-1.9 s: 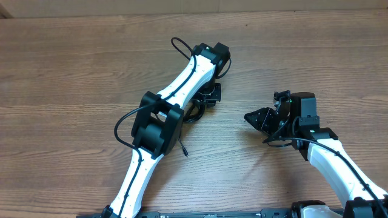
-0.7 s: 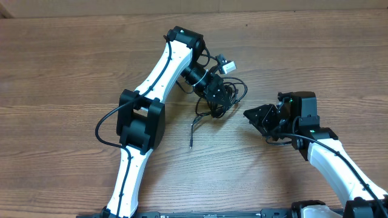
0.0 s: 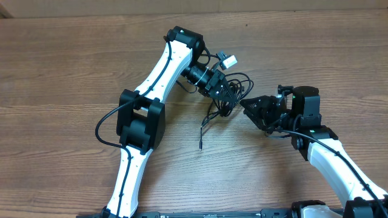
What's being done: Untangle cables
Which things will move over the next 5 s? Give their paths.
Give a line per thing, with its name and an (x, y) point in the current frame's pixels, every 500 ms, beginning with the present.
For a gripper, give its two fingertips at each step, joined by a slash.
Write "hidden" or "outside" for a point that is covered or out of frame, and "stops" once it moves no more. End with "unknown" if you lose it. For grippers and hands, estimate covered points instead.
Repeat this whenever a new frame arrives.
black cable bundle: (229, 97) (234, 101) (236, 105) (228, 107) (213, 106) (207, 106) (207, 107) (211, 108) (216, 108) (221, 109) (225, 108)
robot's left gripper: (236, 100)/(236, 100) (246, 103)/(246, 103) (248, 105)/(248, 105) (226, 111)/(227, 111) (199, 103)/(199, 103) (186, 100)/(186, 100) (180, 98)/(181, 98) (180, 96)/(180, 96) (192, 99)/(192, 99) (209, 101)/(209, 101) (217, 102)/(217, 102)
robot's right gripper: (242, 104)/(245, 110) (242, 98)/(245, 105) (245, 103)/(247, 107) (244, 107)/(244, 107) (245, 115)/(245, 115) (251, 119)/(251, 119) (268, 120)/(268, 120) (265, 116)/(276, 126) (257, 116)/(268, 127) (253, 118)/(260, 125) (252, 113)/(259, 124)

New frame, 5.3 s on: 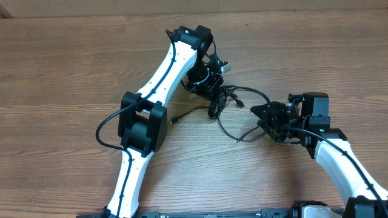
black cable bundle: (227, 108) (232, 110) (232, 111) (232, 111) (232, 111) (232, 111) (232, 111) (232, 111) (233, 111) (234, 112) (237, 113)
robot's left gripper: (218, 101)/(218, 101) (224, 108)/(224, 108) (226, 111)/(227, 111) (227, 111)/(227, 111) (227, 112)/(227, 112) (227, 112)/(227, 112) (227, 112)/(227, 112) (219, 112)/(219, 112) (209, 112)/(209, 112) (205, 110)/(205, 110) (208, 111)/(208, 111)
robot's right gripper: (252, 111)/(258, 121) (243, 113)/(250, 122) (244, 104)/(250, 114) (235, 103)/(239, 109) (237, 103)/(240, 108) (232, 106)/(235, 110) (234, 112)/(235, 112) (241, 101)/(241, 101) (265, 97)/(265, 97) (288, 109)/(288, 109) (285, 115)/(291, 122)

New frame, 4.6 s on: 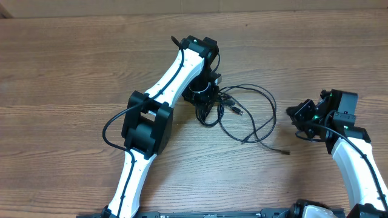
black cable bundle: (235, 113) (237, 113) (239, 92) (240, 72) (240, 62) (238, 68) (240, 73) (241, 78) (246, 84) (242, 84) (234, 85)
robot's left gripper: (205, 110)/(205, 110) (212, 112)/(212, 112) (227, 64)/(227, 64) (233, 51)/(233, 51) (231, 53)/(231, 53) (240, 63)/(240, 63) (245, 70)/(245, 70) (246, 72)/(246, 72) (252, 79)/(252, 79) (250, 81)/(250, 81) (239, 82)/(239, 82)
robot's right gripper: (288, 112)/(288, 112) (284, 117)/(290, 124) (280, 118)/(287, 128) (272, 114)/(283, 127) (262, 101)/(273, 113) (269, 80)/(272, 94) (271, 78)/(271, 91) (270, 80)/(270, 90) (270, 81)/(270, 89) (270, 86)/(270, 86) (276, 97)/(276, 97)

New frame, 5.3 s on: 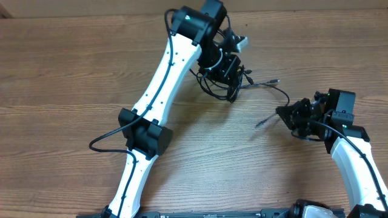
black cable bundle: (233, 87) (239, 101) (233, 111) (232, 108) (231, 106) stops
robot's left gripper: (238, 85)/(238, 85) (248, 105)/(248, 105) (241, 107)/(251, 110) (214, 95)/(222, 96) (203, 96)/(214, 97) (208, 106)/(217, 105) (221, 113)/(228, 112) (226, 115)/(233, 115) (227, 114)/(233, 115) (230, 117)/(232, 117) (231, 115)/(232, 116)
robot's right gripper: (278, 112)/(278, 112) (284, 119)/(284, 120) (283, 118)/(287, 123) (275, 118)/(279, 124) (244, 108)/(253, 113) (231, 111)/(240, 114) (235, 113)/(235, 113) (236, 113)/(236, 113) (235, 113)/(237, 115) (237, 113)/(241, 115) (237, 113)/(244, 118)

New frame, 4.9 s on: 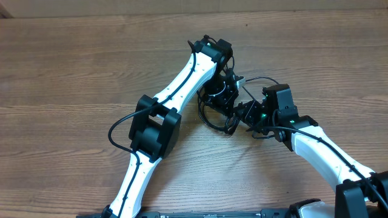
robot's left gripper: (231, 115)/(232, 116) (232, 115)/(232, 115) (232, 114)/(232, 114) (232, 115)/(234, 116) (230, 114)/(238, 116) (237, 117)/(242, 118) (231, 119)/(231, 119) (231, 96)/(231, 96) (212, 95)/(212, 95) (182, 91)/(183, 92) (152, 86)/(161, 87)
robot's right gripper: (237, 113)/(244, 118) (236, 115)/(242, 119) (241, 120)/(244, 121) (245, 121)/(245, 121) (245, 121)/(245, 121) (245, 121)/(245, 121) (246, 120)/(246, 120) (248, 120)/(248, 120) (251, 119)/(251, 119) (250, 119)/(250, 119) (246, 113)/(259, 124)

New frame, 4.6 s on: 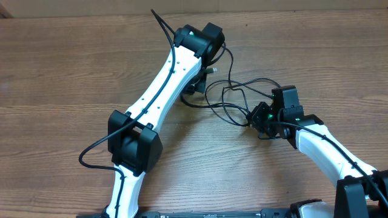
black cable bundle: (230, 99) (227, 106) (225, 111) (224, 113) (224, 114) (224, 114) (224, 114) (224, 114) (220, 114) (214, 114) (211, 114)
robot's left gripper: (177, 91)/(179, 91) (148, 86)/(162, 87) (174, 86)/(193, 88) (195, 99)/(211, 101) (177, 100)/(203, 102) (146, 92)/(173, 88) stops
robot's right gripper: (250, 119)/(250, 119) (245, 111)/(260, 126) (243, 110)/(262, 127) (249, 106)/(268, 123) (259, 110)/(281, 127) (261, 116)/(282, 133) (252, 91)/(266, 98) (241, 109)/(256, 113) (213, 127)/(213, 127) (182, 128)/(195, 123) (200, 106)/(210, 104)

